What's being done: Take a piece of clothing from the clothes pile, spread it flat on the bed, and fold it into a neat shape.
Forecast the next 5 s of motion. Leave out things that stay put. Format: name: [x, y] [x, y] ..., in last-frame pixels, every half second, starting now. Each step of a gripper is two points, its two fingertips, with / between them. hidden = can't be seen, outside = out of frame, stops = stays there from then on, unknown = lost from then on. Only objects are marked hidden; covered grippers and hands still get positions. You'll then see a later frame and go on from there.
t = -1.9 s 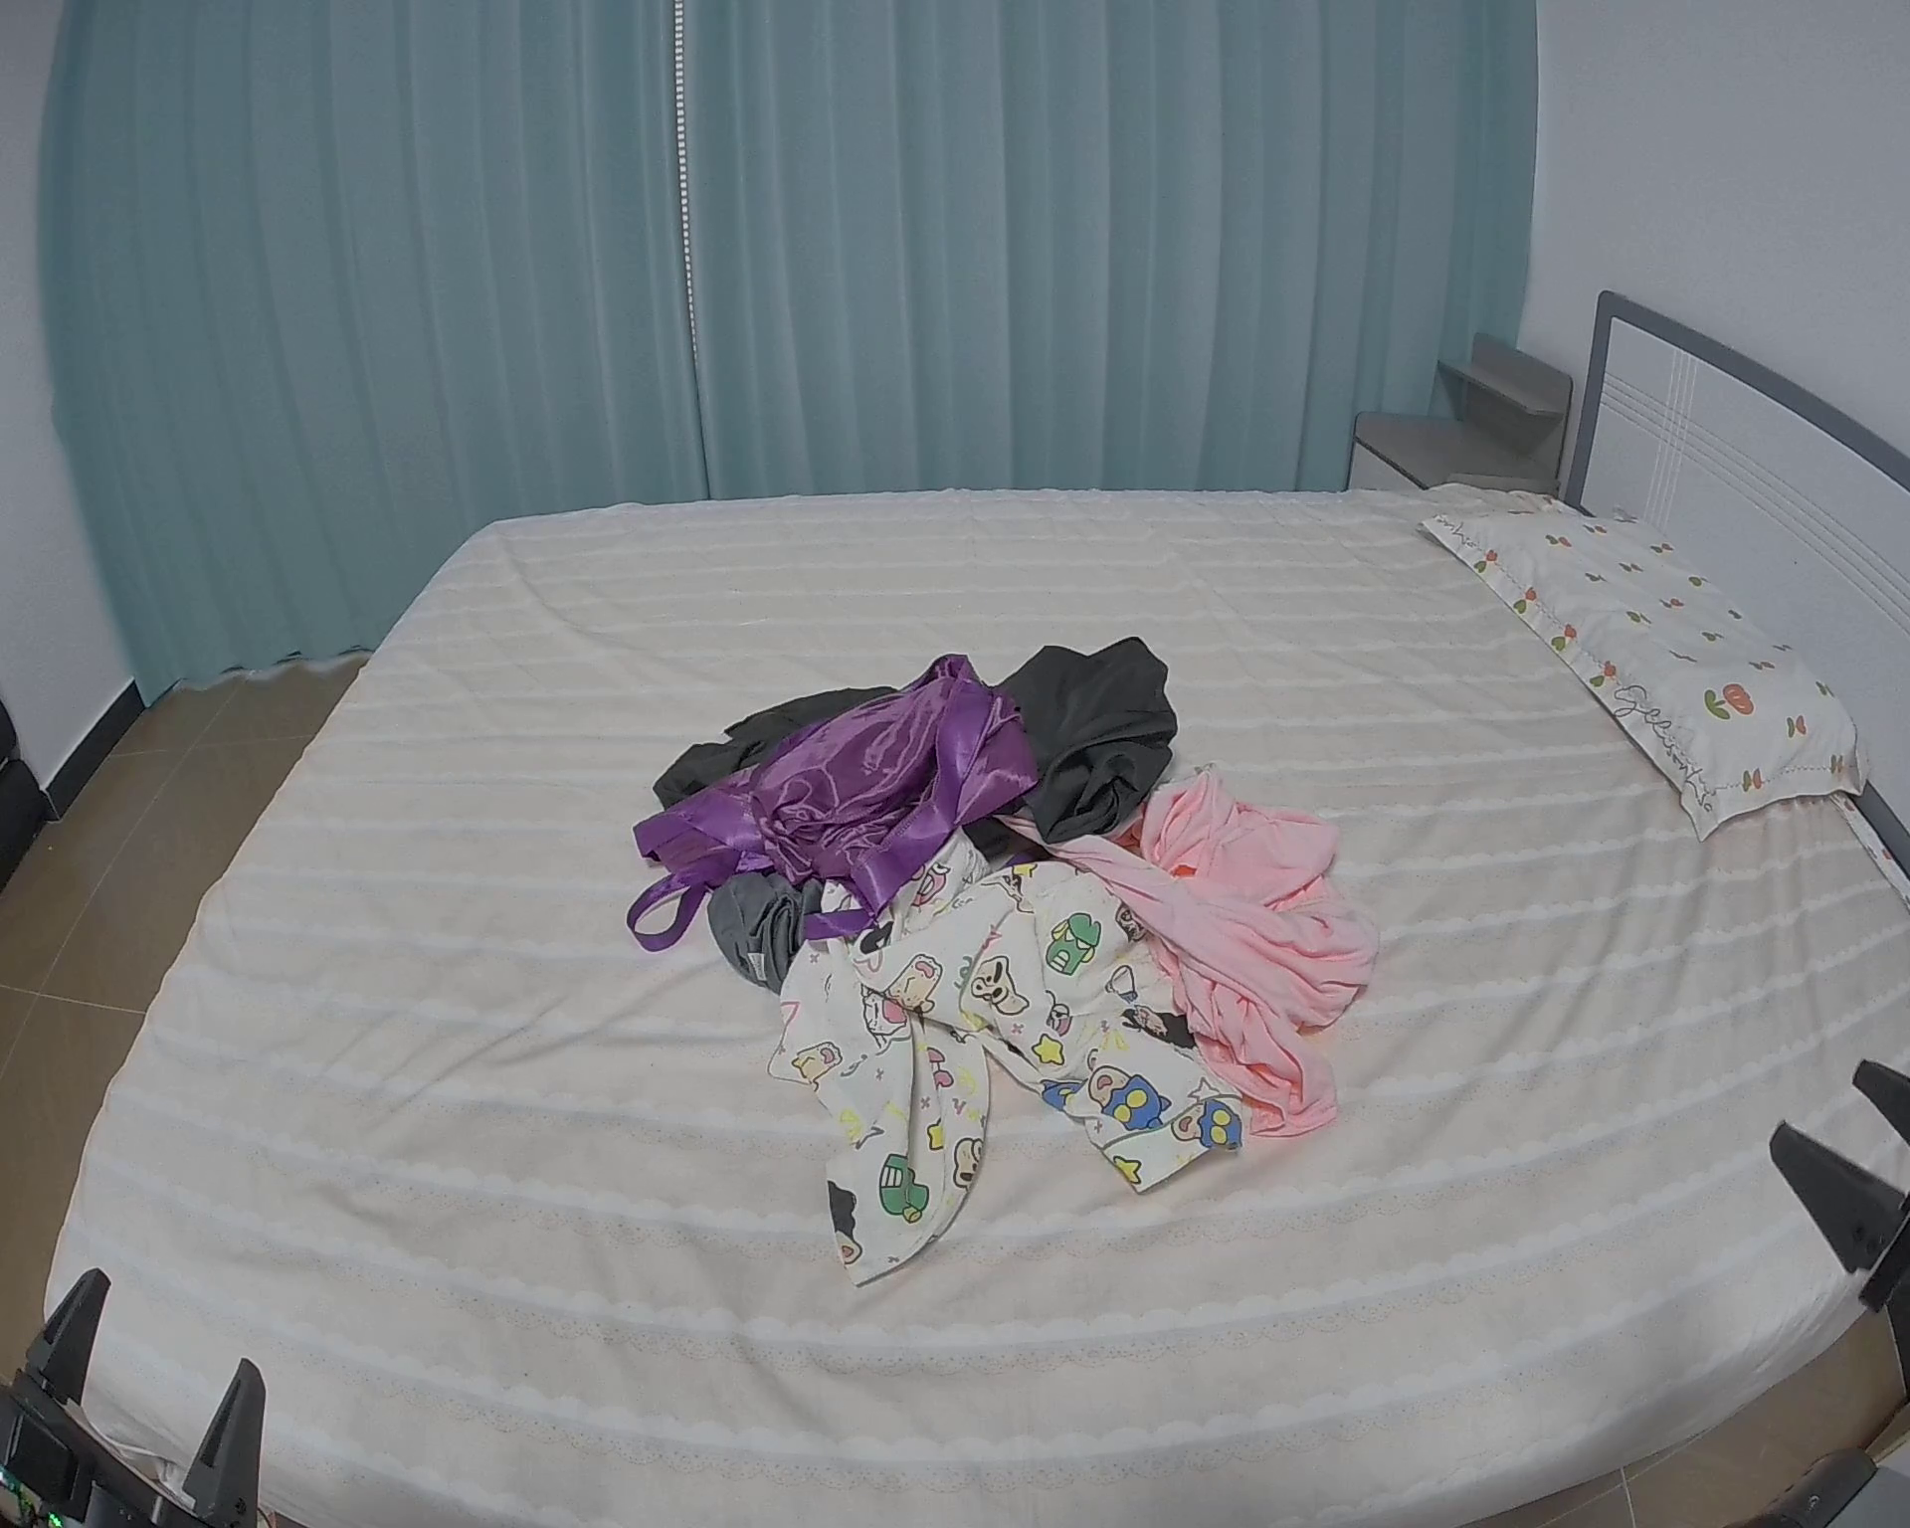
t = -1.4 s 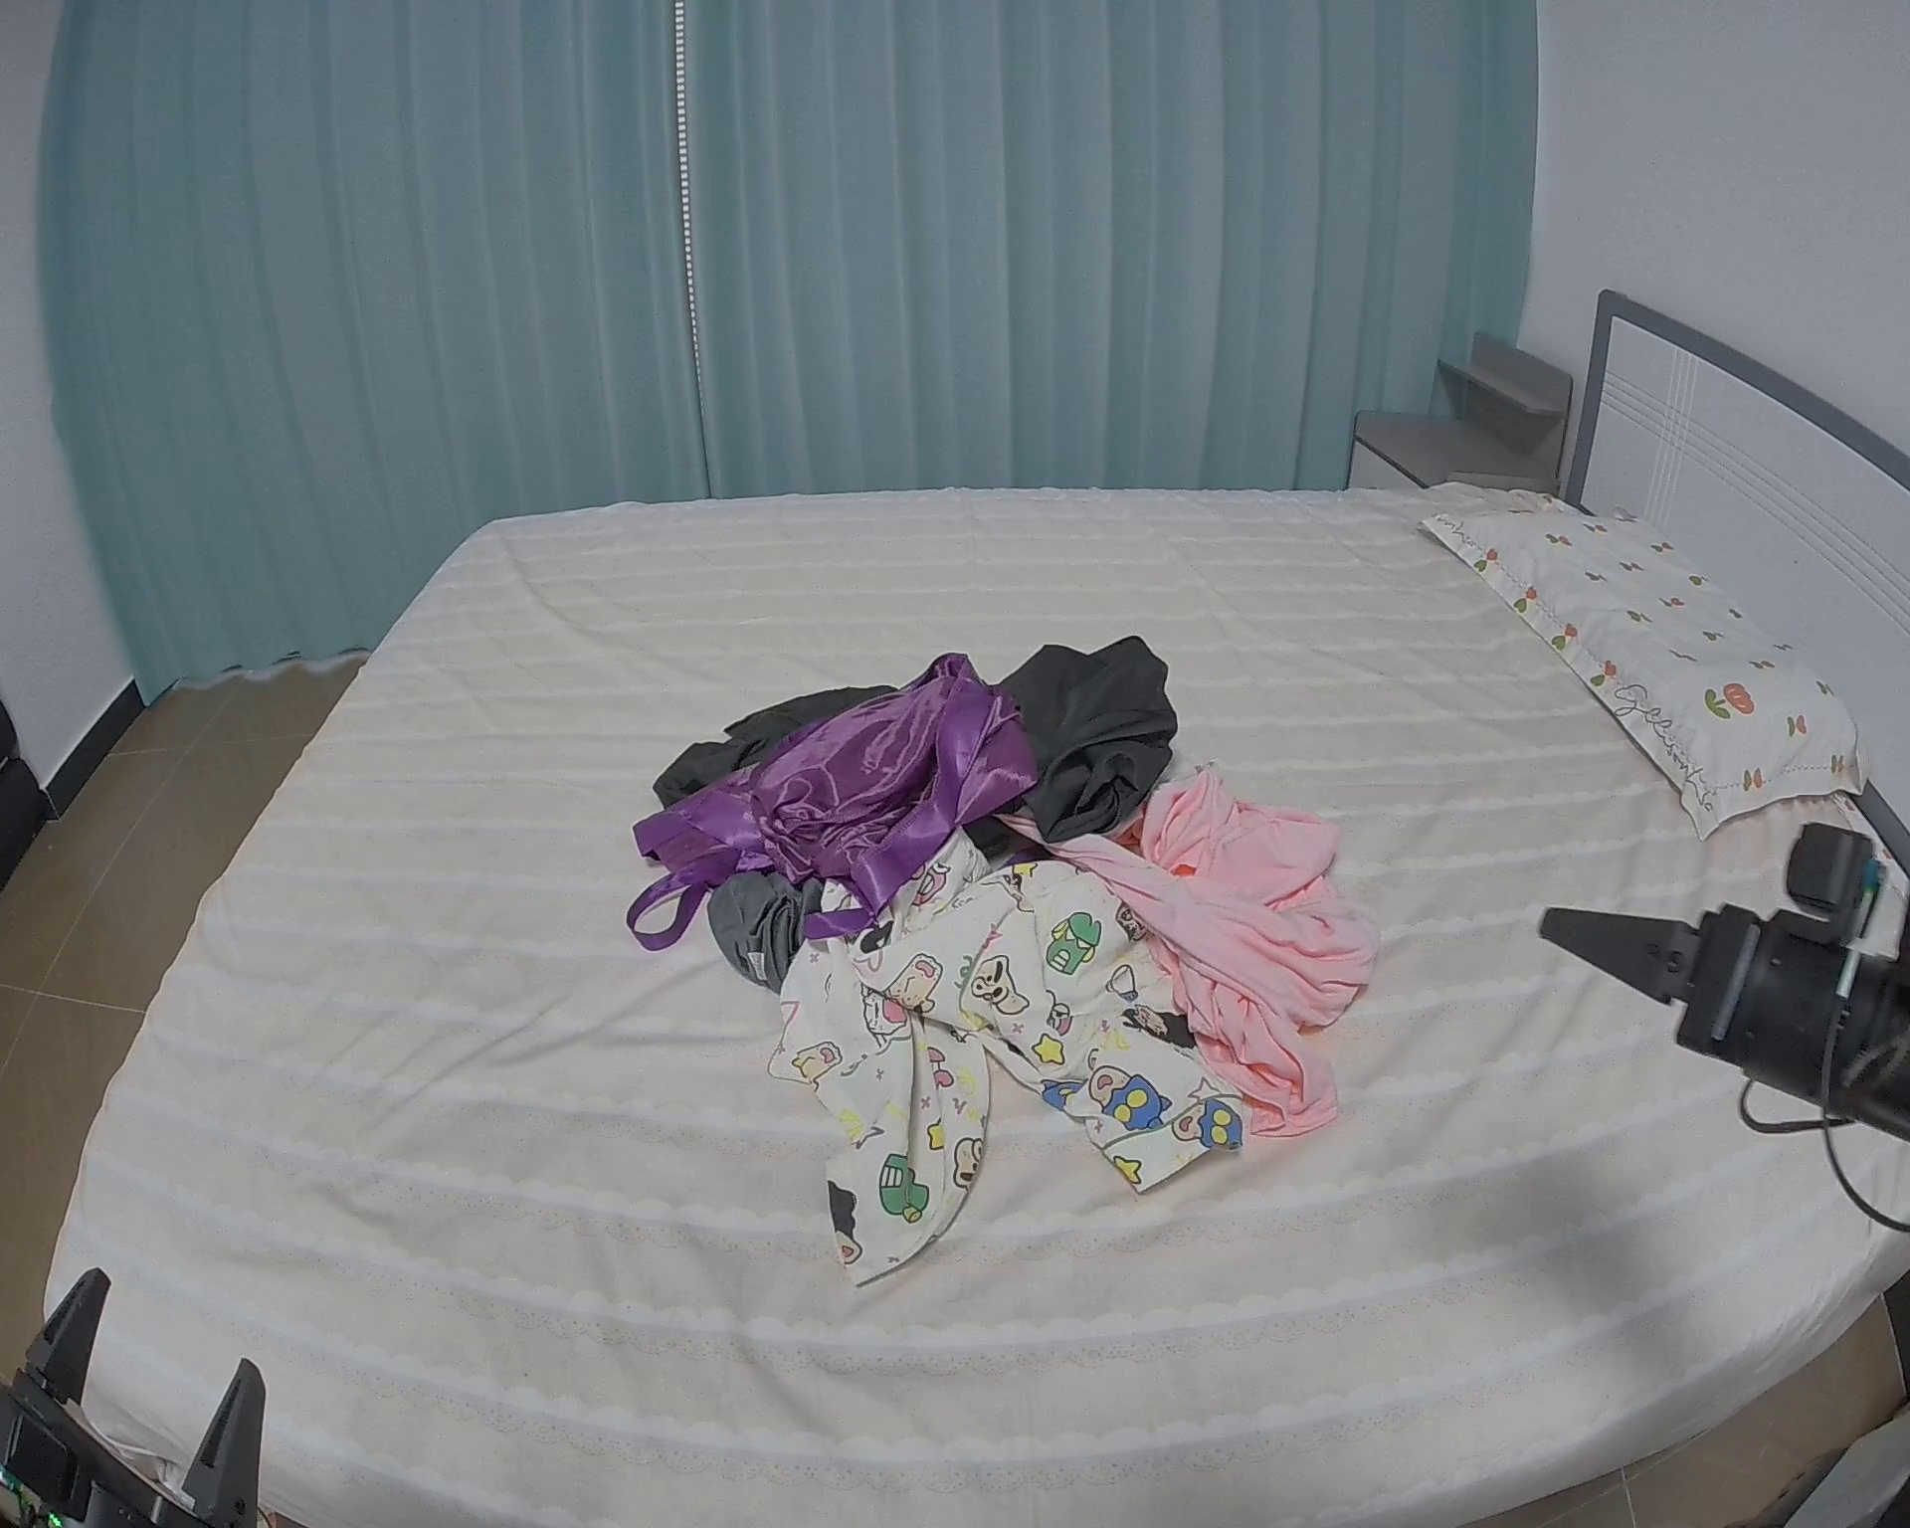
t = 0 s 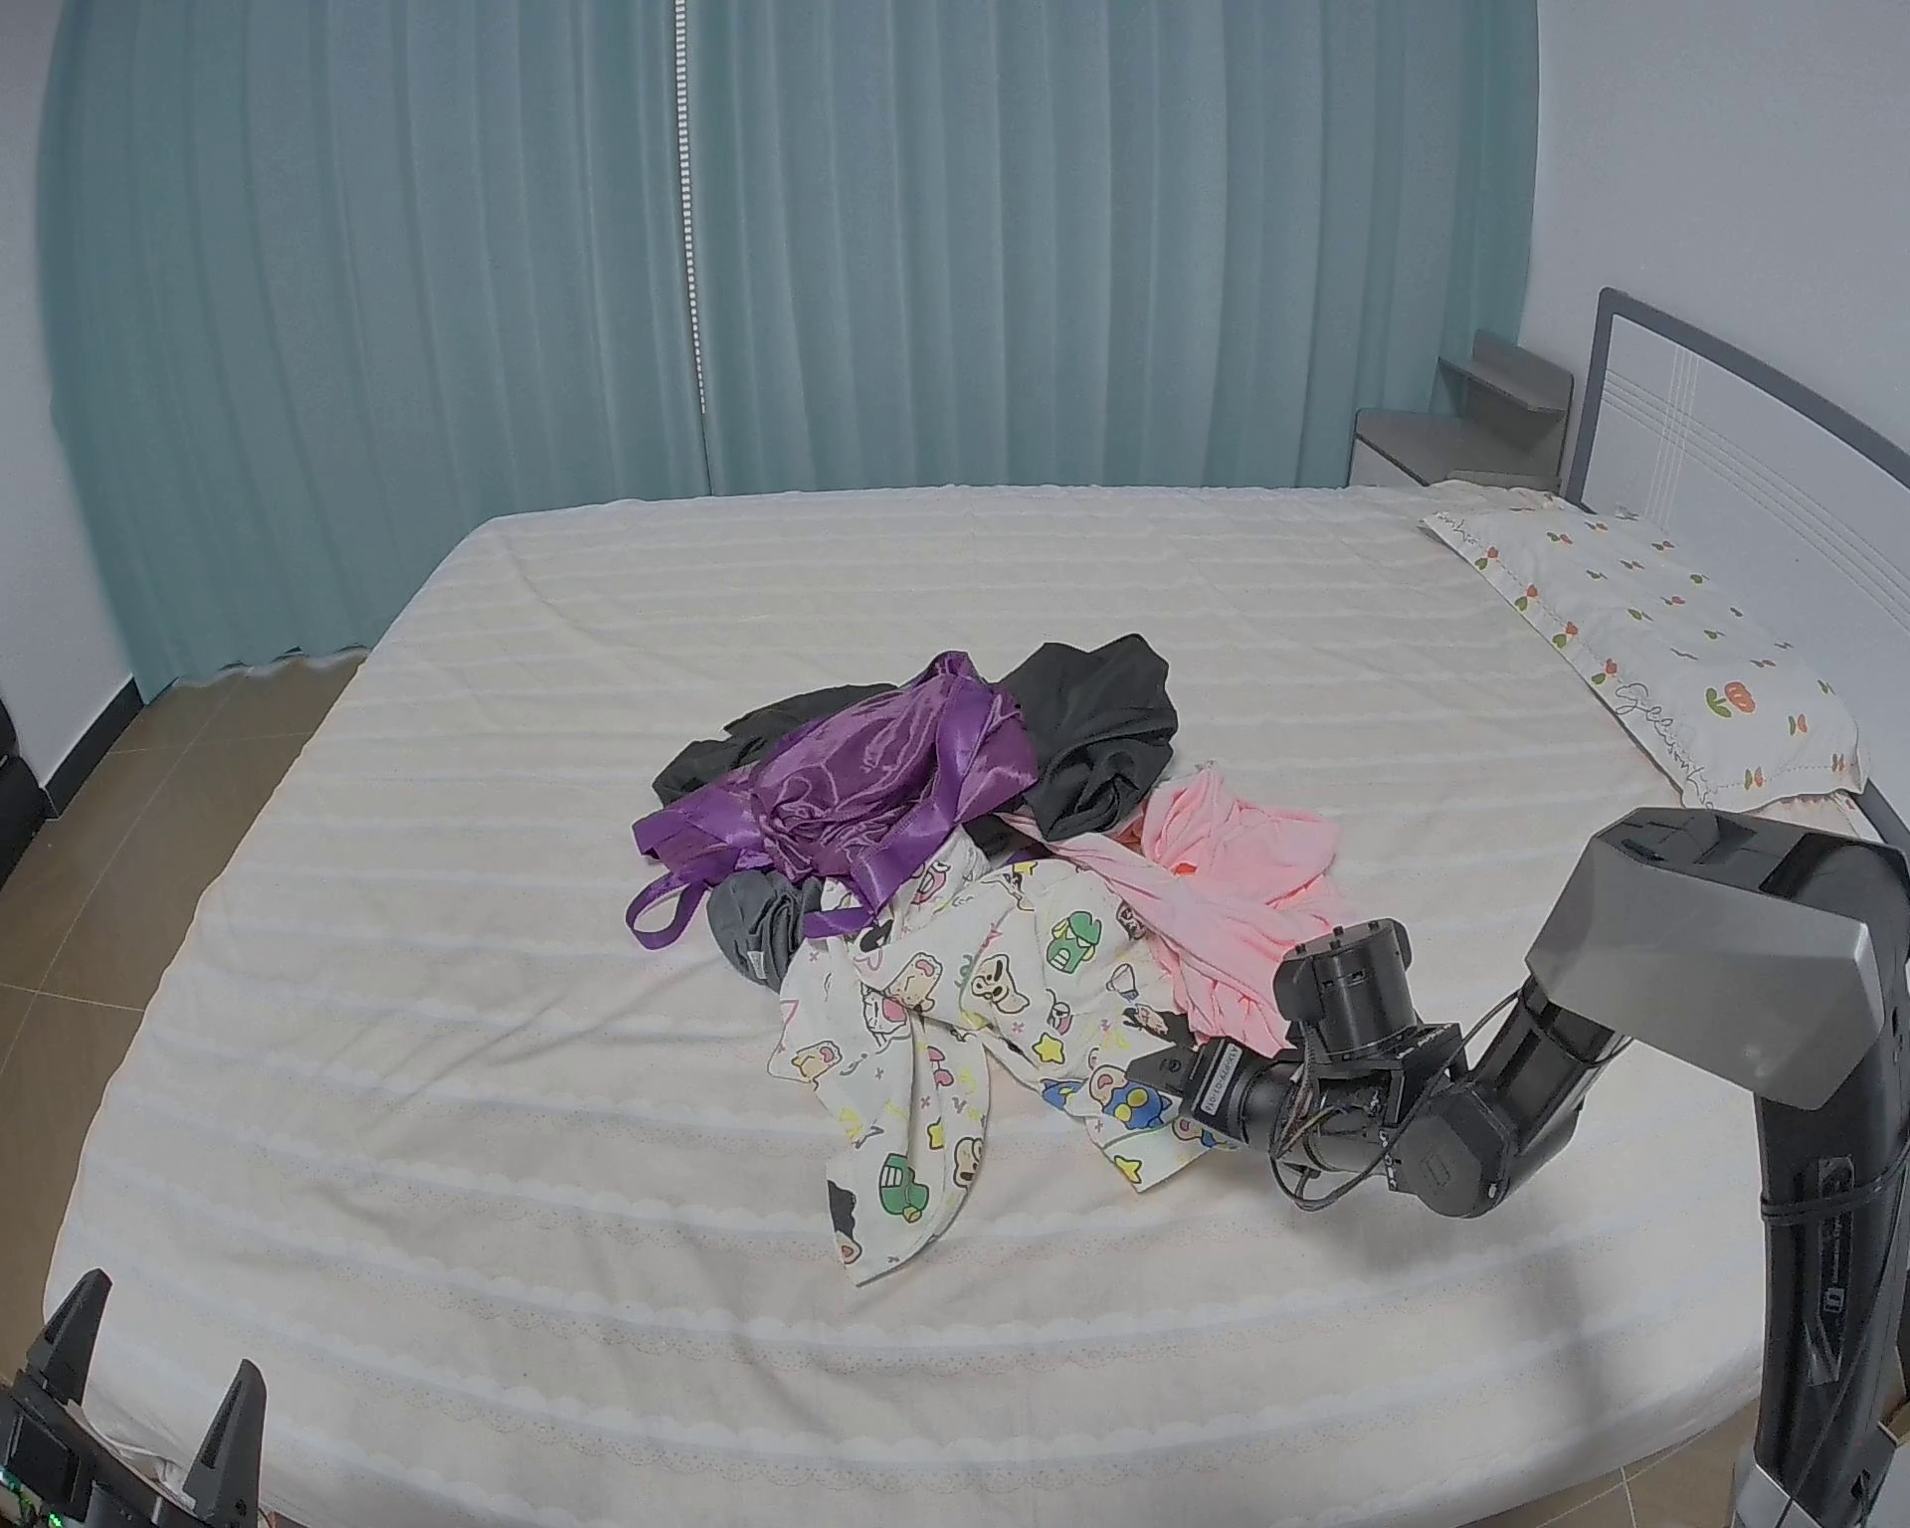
white cartoon-print shirt: [985, 1030] [985, 1028] [985, 1027] [1034, 1021] [1098, 1021] [1265, 919] [1277, 873] [1272, 856] [1275, 844] [1287, 832] [1295, 877]
robot's left gripper: [106, 1277]/[247, 1363] [106, 1277]/[247, 1363] [106, 1277]/[248, 1363] [95, 1264]/[236, 1354] [100, 1057]/[219, 1253] [552, 1034]/[678, 1229] [935, 1005]/[1119, 1127] [961, 942]/[1158, 989] [889, 1024]/[1073, 1065] [874, 1106]/[1048, 1131] [949, 1147]/[970, 1146]
robot's right gripper: [1134, 1068]/[1238, 1124] [1155, 1103]/[1176, 1110] [1204, 1080]/[1210, 1083] [1301, 1003]/[1306, 1006] [1357, 767]/[1361, 771] [1383, 434]/[1386, 442] [1343, 361]/[1347, 370] [1336, 357]/[1340, 365] [1375, 345]/[1378, 354] [1397, 324]/[1401, 332] [1413, 349]/[1416, 357]

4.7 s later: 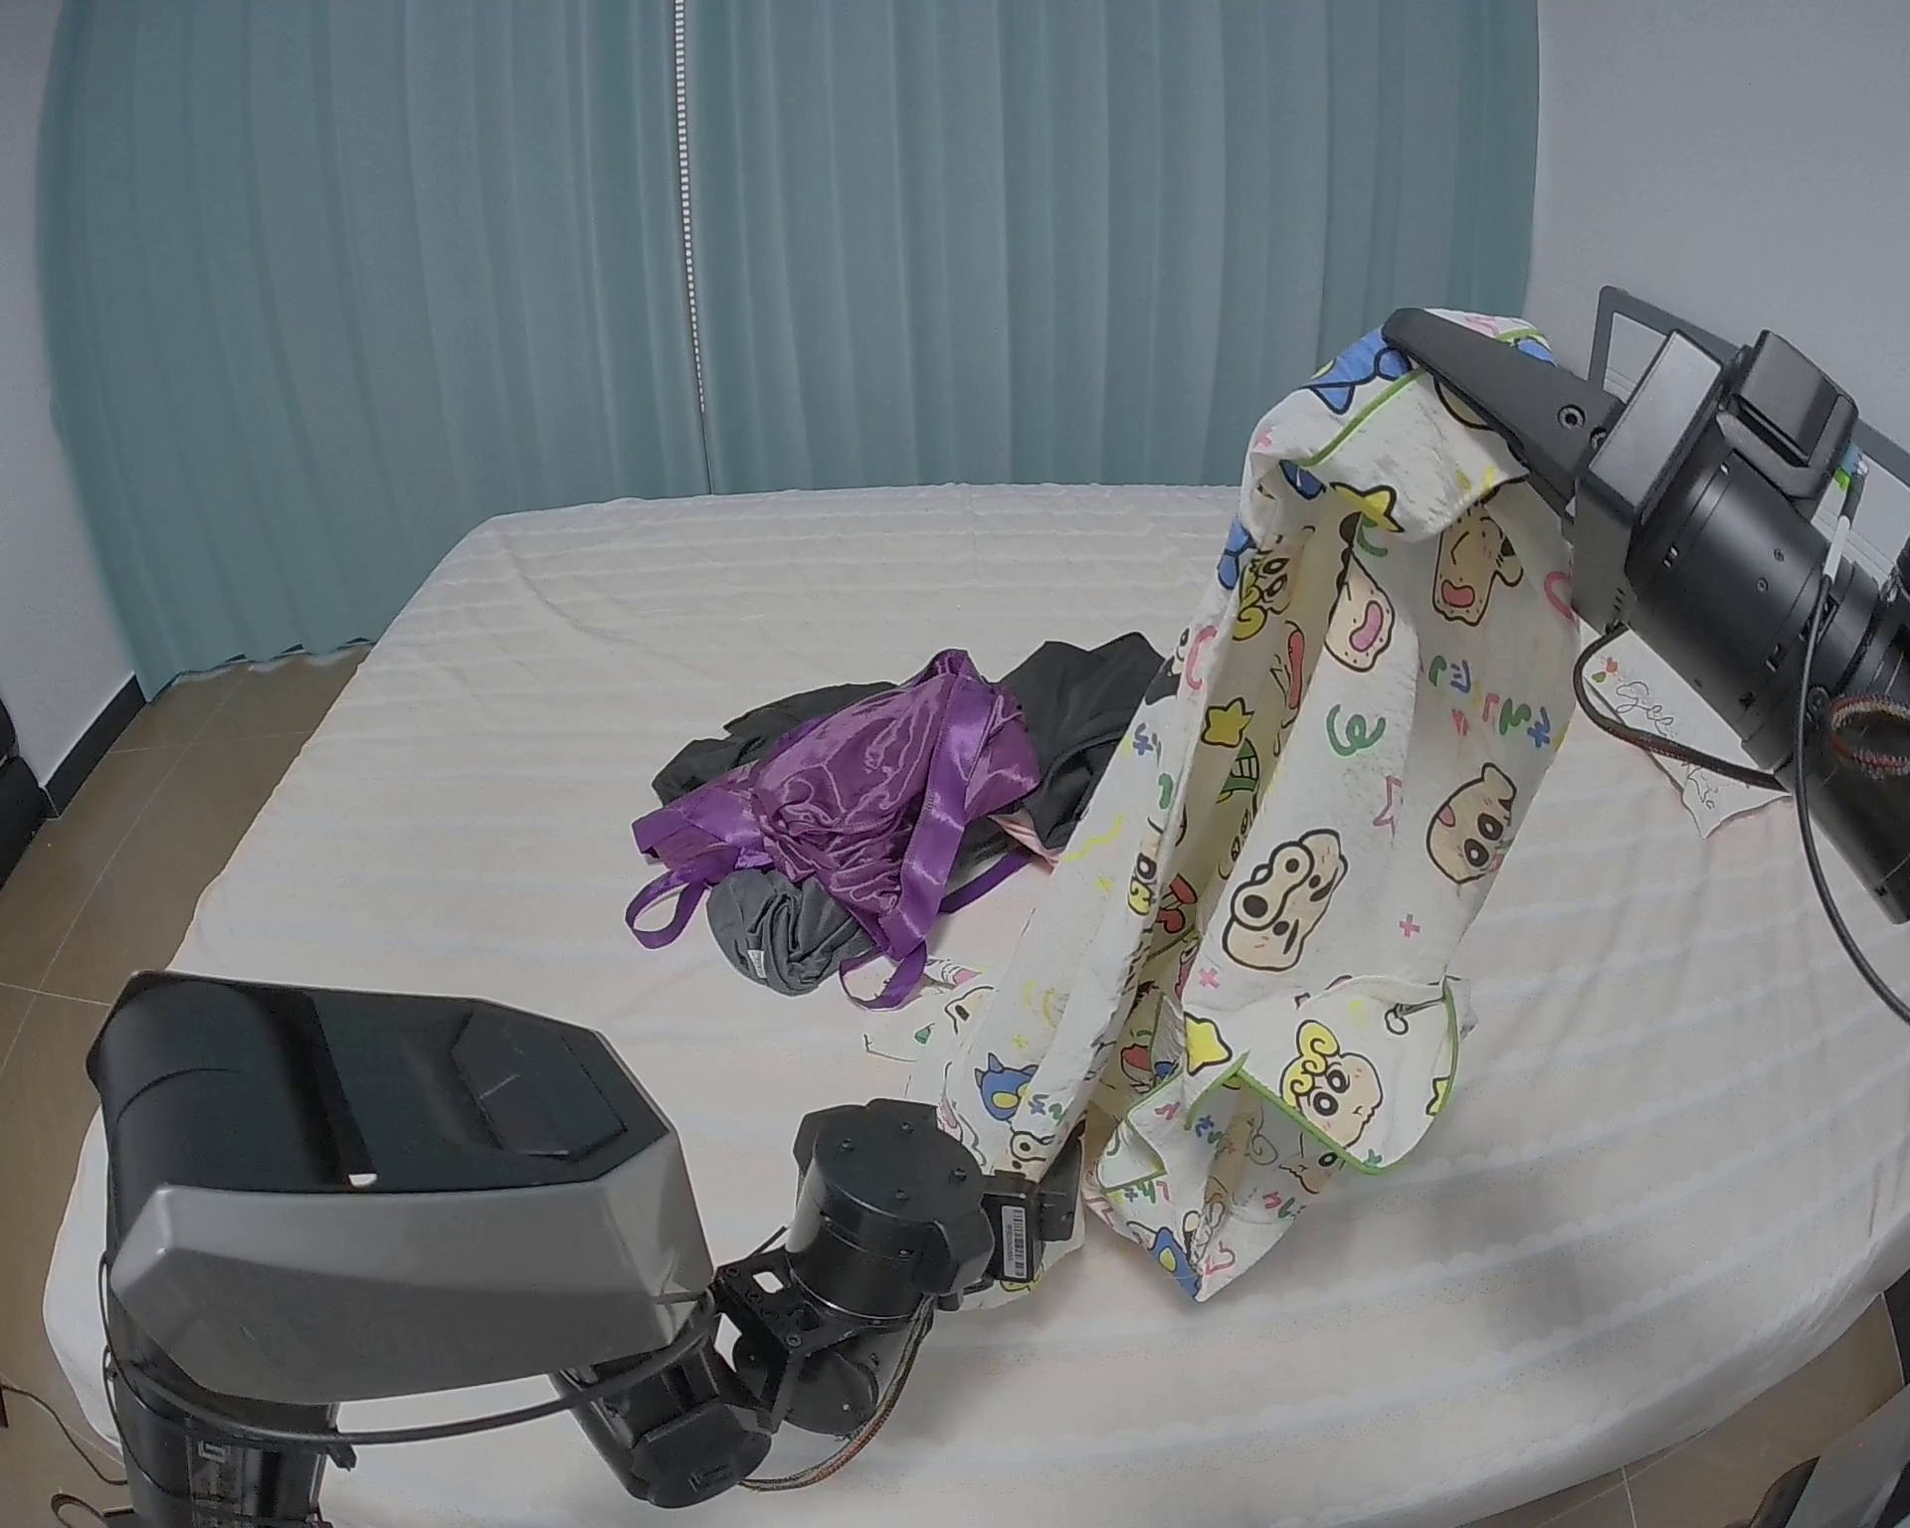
white cartoon-print shirt: [1289, 830] [1299, 908] [1251, 938] [1118, 796] [1033, 755] [1039, 806] [1066, 773] [1085, 786] [1100, 787] [1113, 782] [1125, 782]
robot's left gripper: [893, 1130]/[1060, 1144] [902, 1098]/[909, 1097] [637, 845]/[644, 842] [476, 455]/[485, 451] [437, 521]/[446, 516] [440, 576]/[448, 571] [423, 572]/[431, 567] [442, 559]/[450, 555] [478, 516]/[486, 511] [546, 516]/[555, 511] [575, 524]/[584, 520]
robot's right gripper: [1400, 323]/[1403, 332] [1434, 414]/[1437, 421] [1530, 598]/[1533, 603] [1617, 309]/[1621, 315] [1581, 372]/[1584, 378] [1582, 402]/[1585, 408] [1666, 332]/[1667, 340] [1674, 326]/[1675, 334] [1684, 341]/[1686, 348] [1691, 346]/[1694, 353] [1702, 350]/[1705, 357]

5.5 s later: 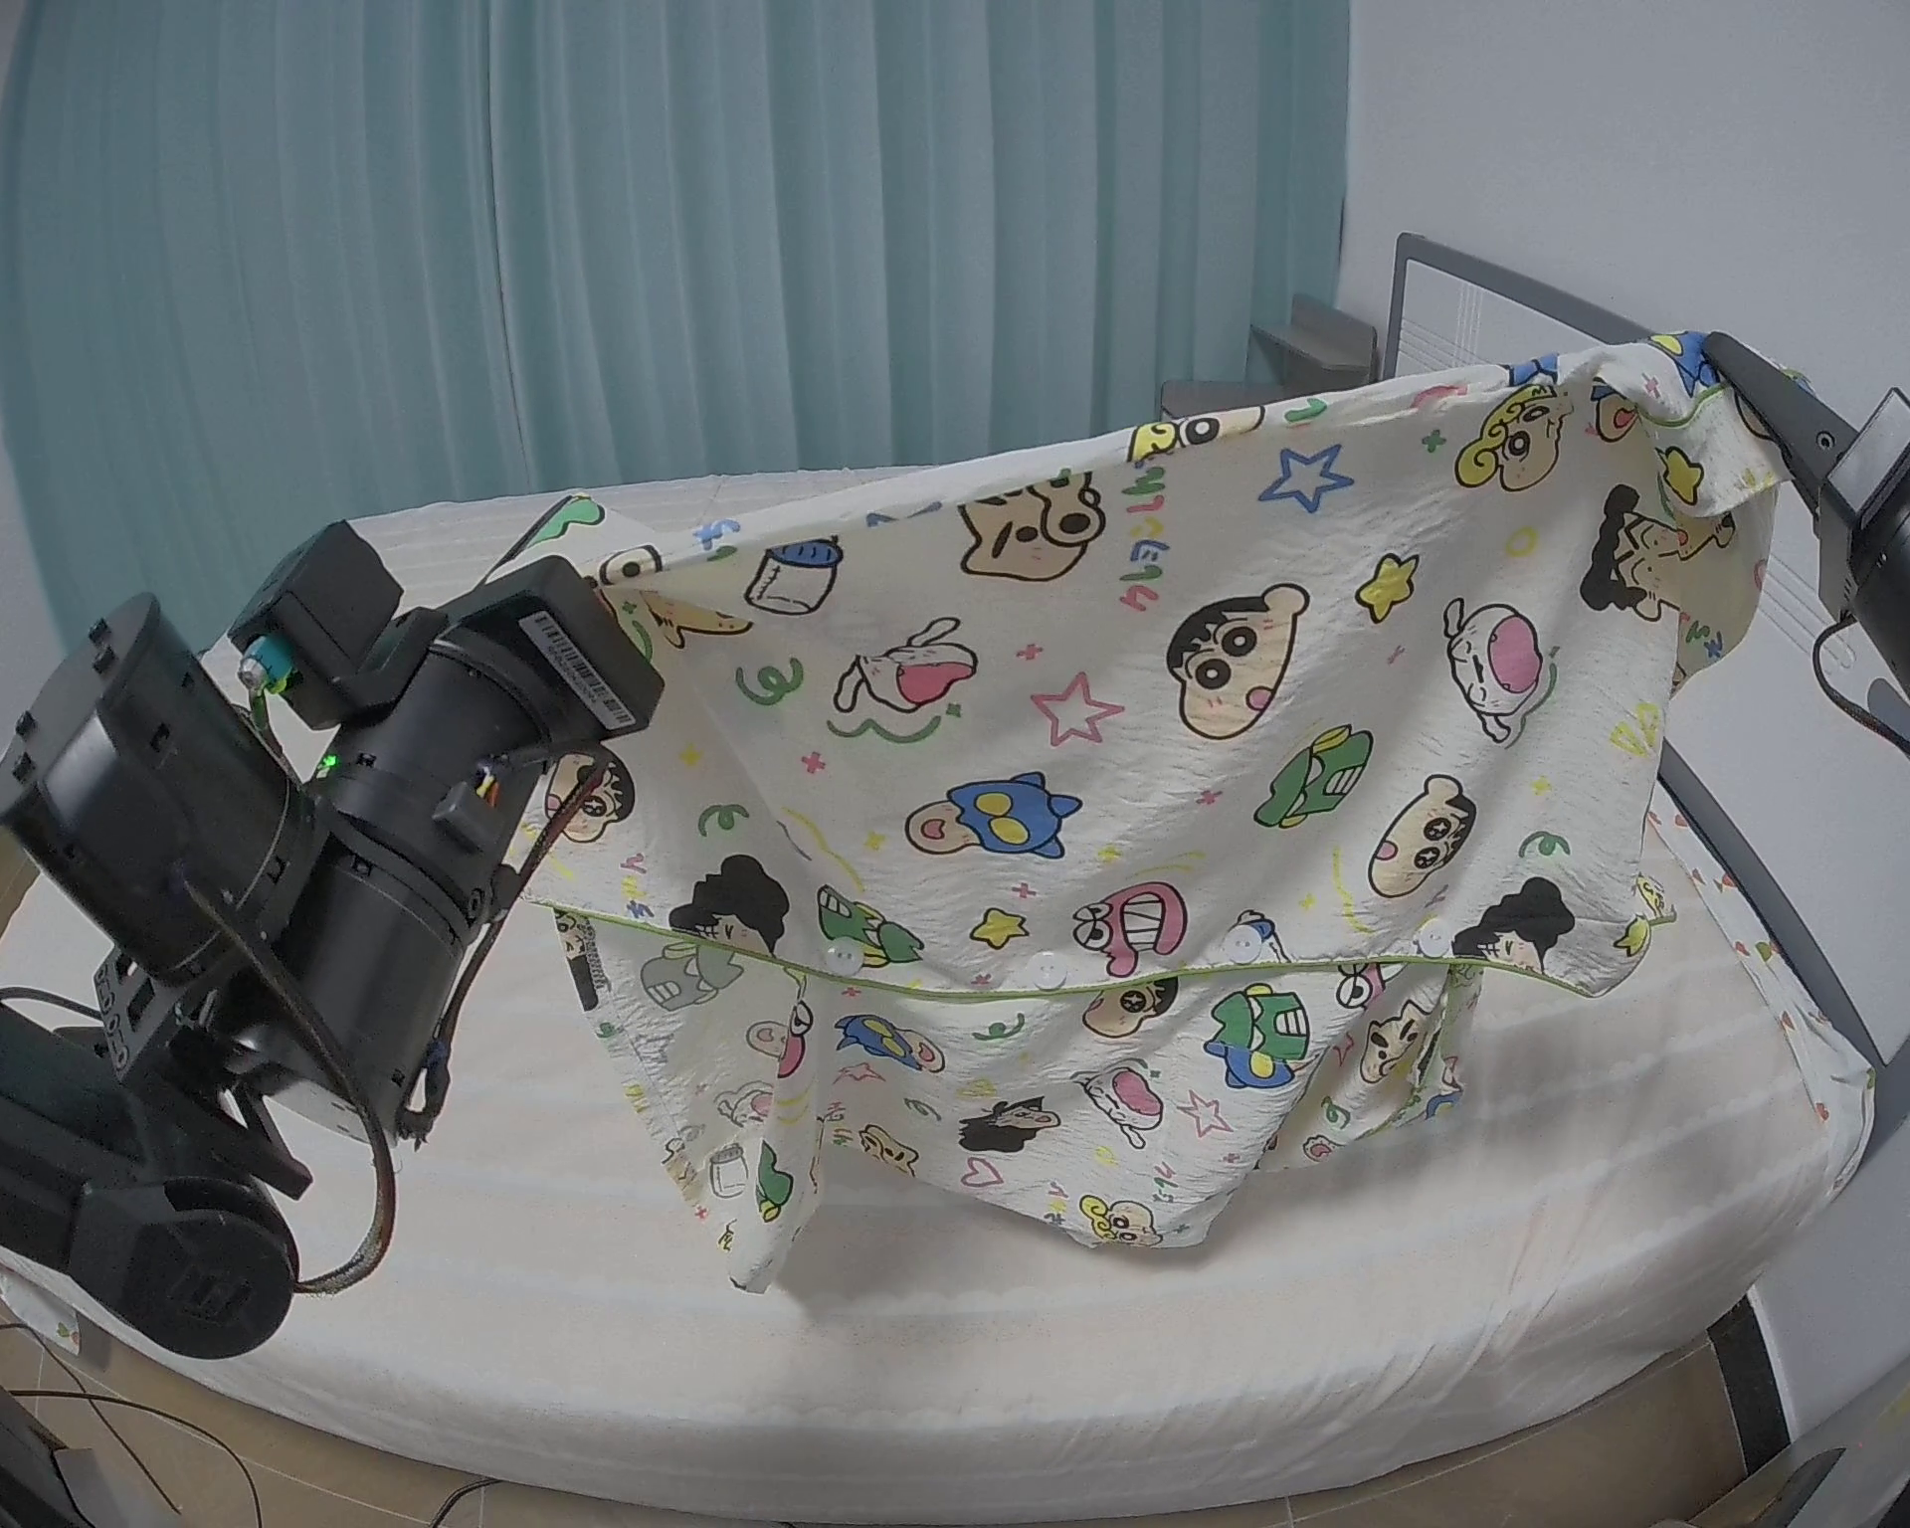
white cartoon-print shirt: [1137, 782] [1140, 791] [1145, 778] [1132, 907] [1114, 959] [1103, 962] [1098, 985] [1091, 1057] [1073, 1126] [1055, 1164] [1045, 1188]
robot's left gripper: [572, 525]/[581, 521] [540, 533]/[549, 528] [400, 509]/[409, 505] [325, 586]/[334, 583] [420, 733]/[429, 733] [505, 743]/[513, 741] [554, 726]/[562, 724] [624, 777]/[632, 776] [706, 853]/[713, 852] [669, 890]/[779, 876] [588, 874]/[703, 848]
robot's right gripper: [1717, 342]/[1719, 350] [1758, 349]/[1759, 356] [1889, 338]/[1887, 344] [1900, 388]/[1898, 394] [1742, 549]/[1743, 554] [1658, 563]/[1660, 567] [1634, 554]/[1637, 559] [1557, 597]/[1561, 601] [1445, 712]/[1448, 715] [1363, 719]/[1423, 787] [1441, 766]/[1491, 844]

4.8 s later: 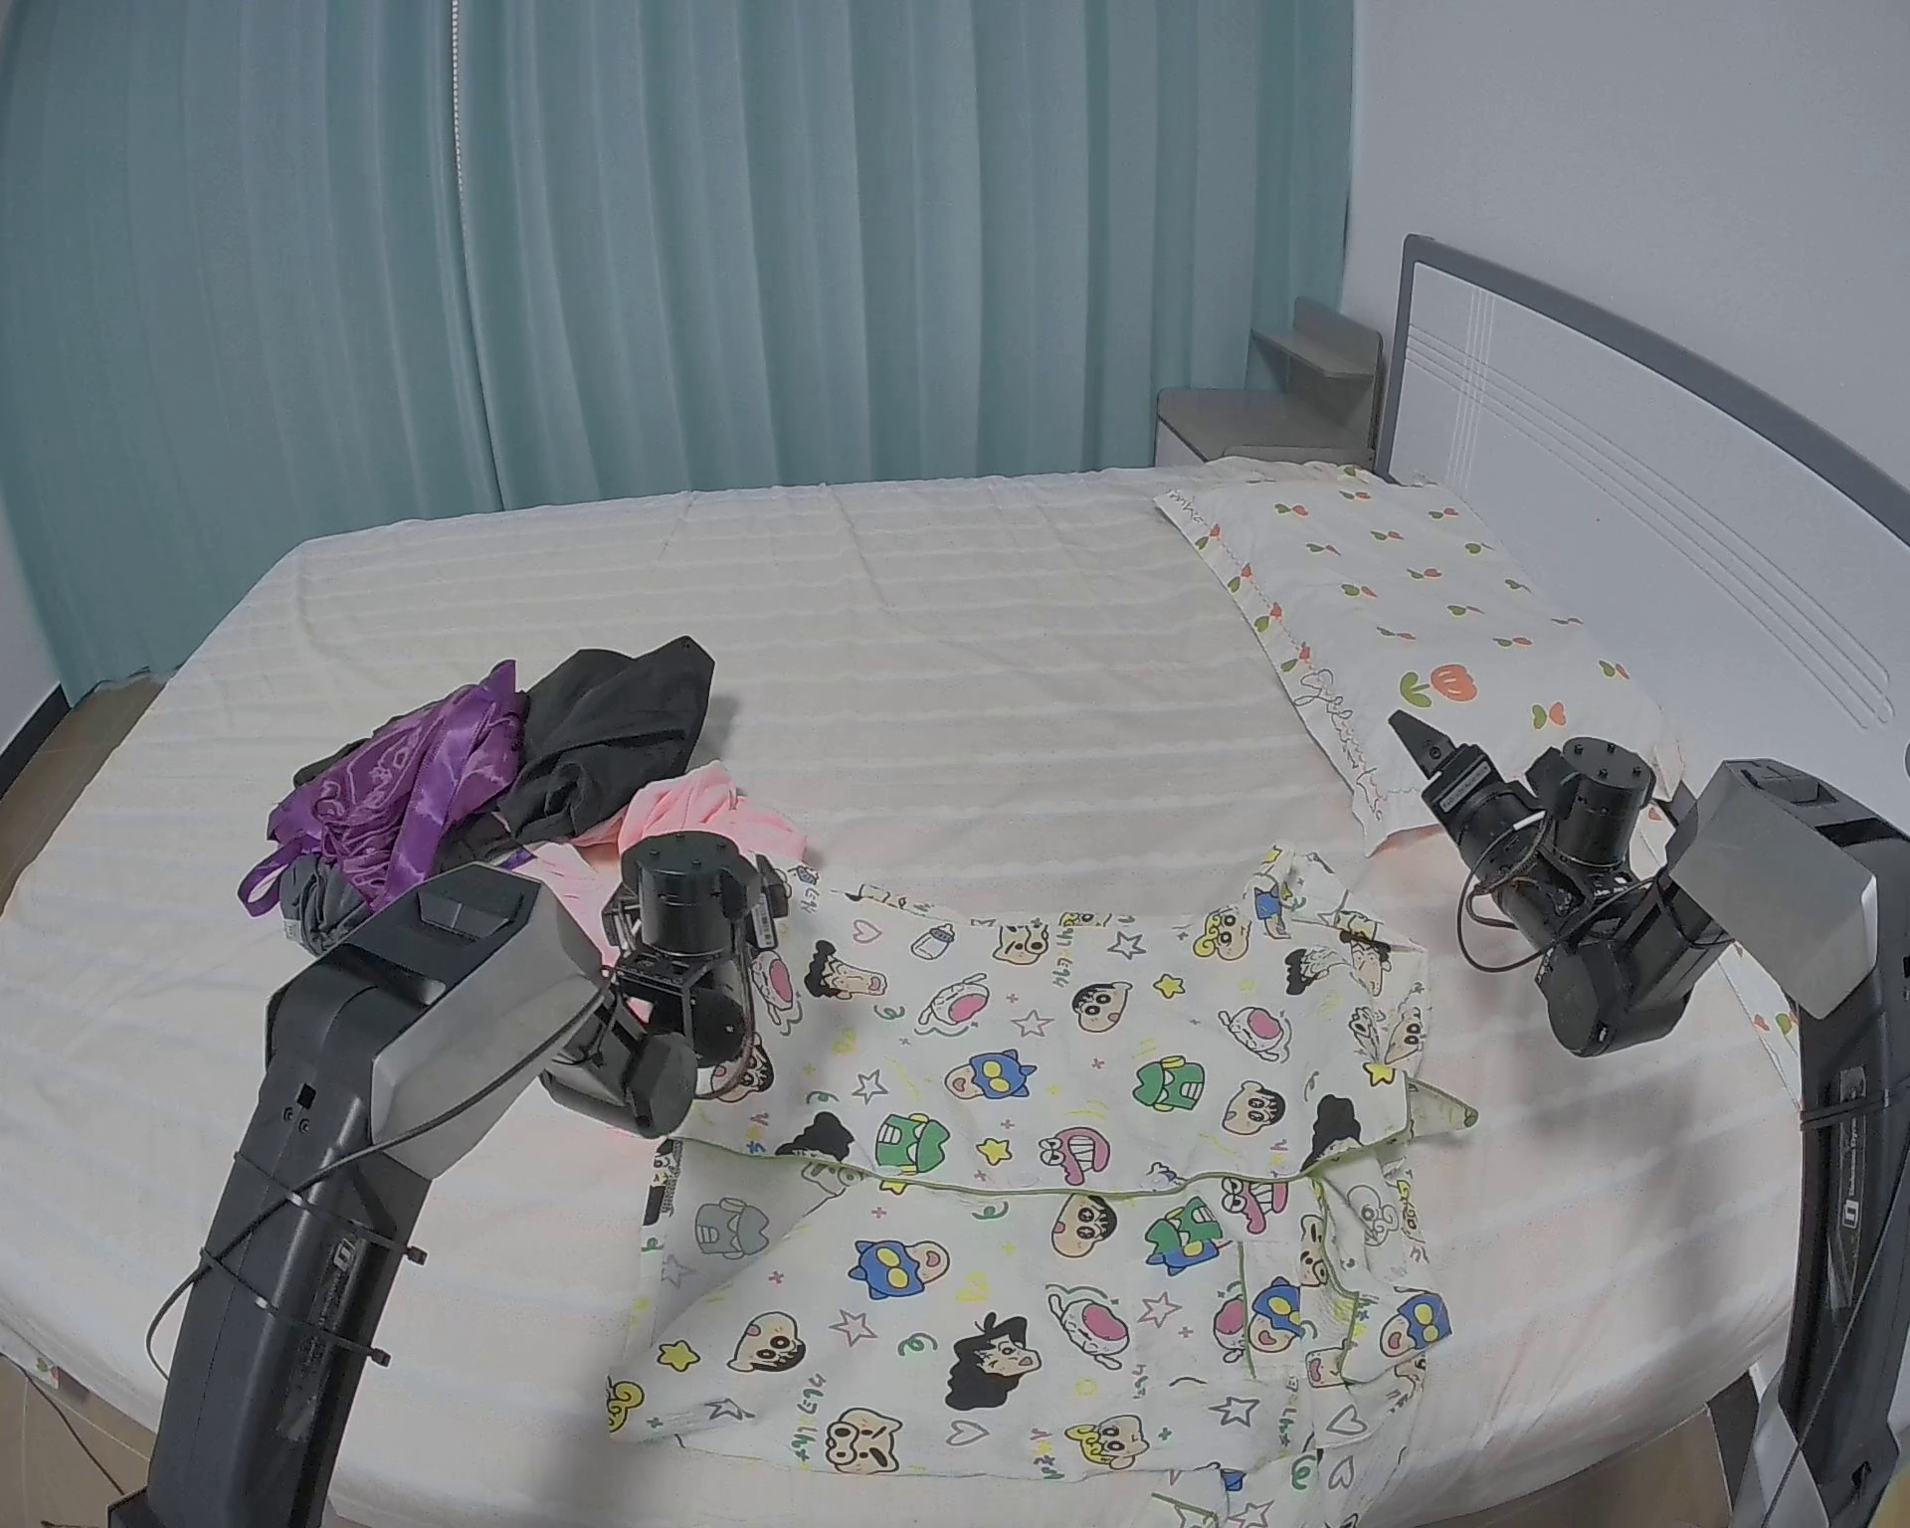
robot's left gripper: [615, 883]/[733, 861] [548, 858]/[661, 821] [523, 995]/[632, 932] [546, 1104]/[633, 1004] [556, 1124]/[644, 1027] [554, 1119]/[642, 1022] [555, 1126]/[644, 1031] [557, 1138]/[647, 1044] [565, 1147]/[655, 1055] [572, 1155]/[664, 1064] [584, 1168]/[679, 1078]
robot's right gripper: [1414, 724]/[1465, 801] [1483, 876]/[1531, 954] [1502, 1027]/[1554, 1084] [1402, 1110]/[1475, 1139] [1342, 1094]/[1421, 1132] [1334, 1070]/[1338, 1071] [1278, 1035]/[1283, 1036] [1198, 1037]/[1243, 1040] [1145, 1029]/[1266, 1061] [1237, 1107]/[1355, 1141] [1363, 1112]/[1461, 1153]

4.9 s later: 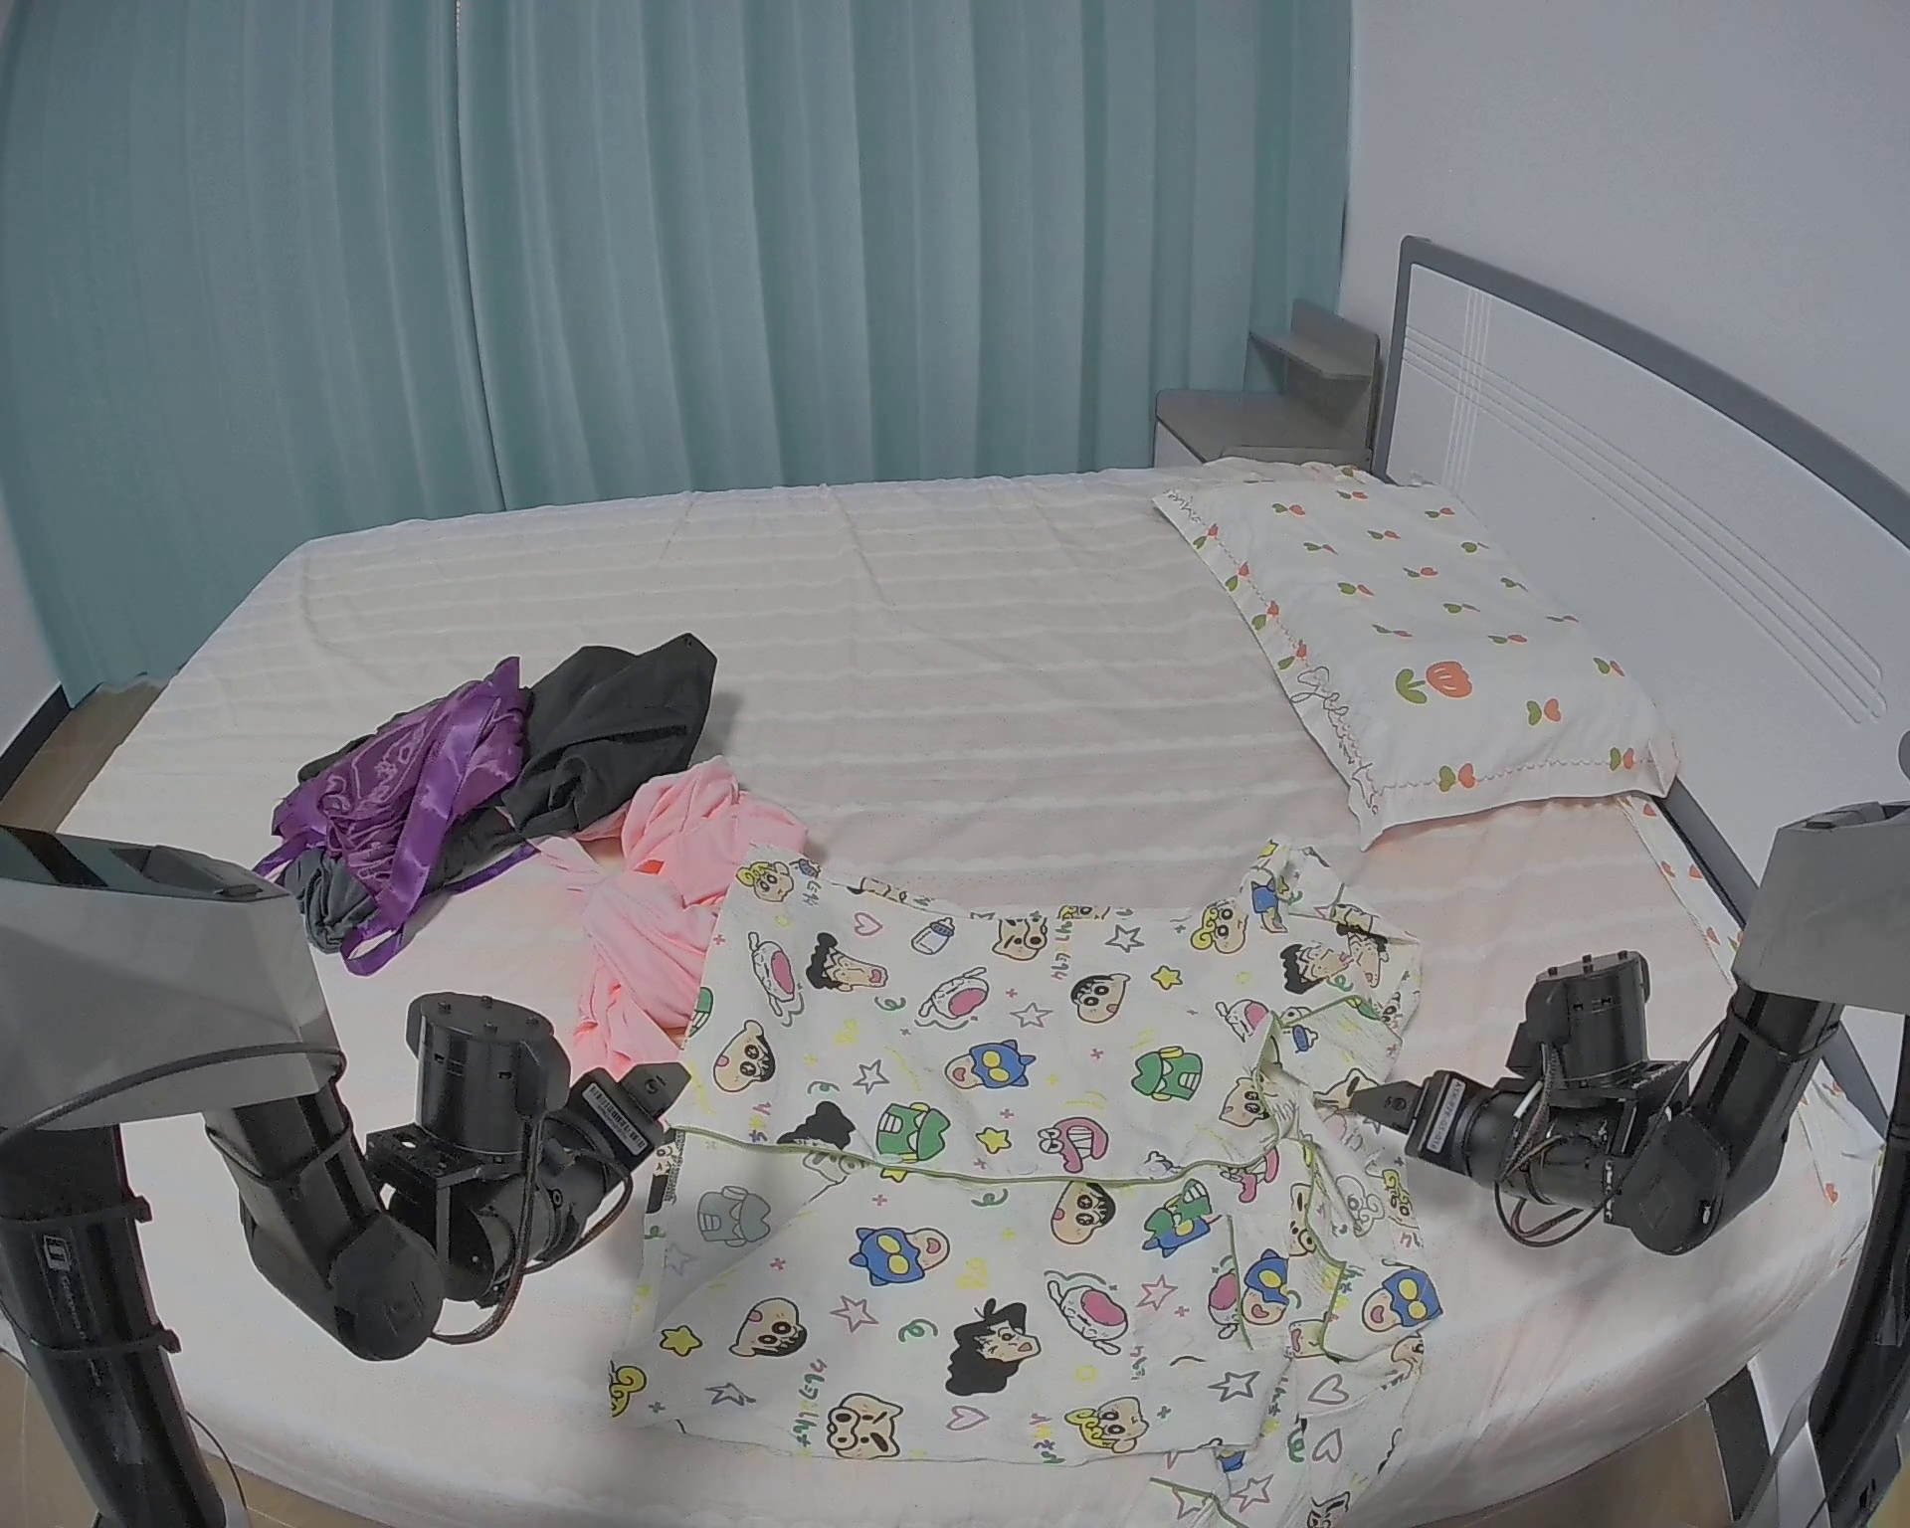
white cartoon-print shirt: [1038, 1182] [1038, 1182] [1042, 1182] [1060, 1181] [1077, 1179] [1088, 1178] stops
robot's left gripper: [583, 1168]/[678, 1079] [580, 1168]/[673, 1076] [580, 1170]/[672, 1078] [579, 1171]/[672, 1080] [588, 1186]/[684, 1097] [600, 1209]/[699, 1124] [606, 1228]/[708, 1146] [618, 1318]/[737, 1264] [693, 1313]/[819, 1261] [798, 1358]/[935, 1336] [724, 1290]/[842, 1236]
robot's right gripper: [1362, 1106]/[1462, 1148] [1351, 1143]/[1436, 1169] [1394, 1147]/[1398, 1149] [1478, 1098]/[1483, 1100] [1522, 1065]/[1526, 1066] [1556, 1042]/[1560, 1044] [1529, 1032]/[1594, 1067] [1540, 1013]/[1611, 1080] [1533, 1009]/[1598, 1082] [1514, 1016]/[1579, 1089] [1505, 1031]/[1571, 1102]

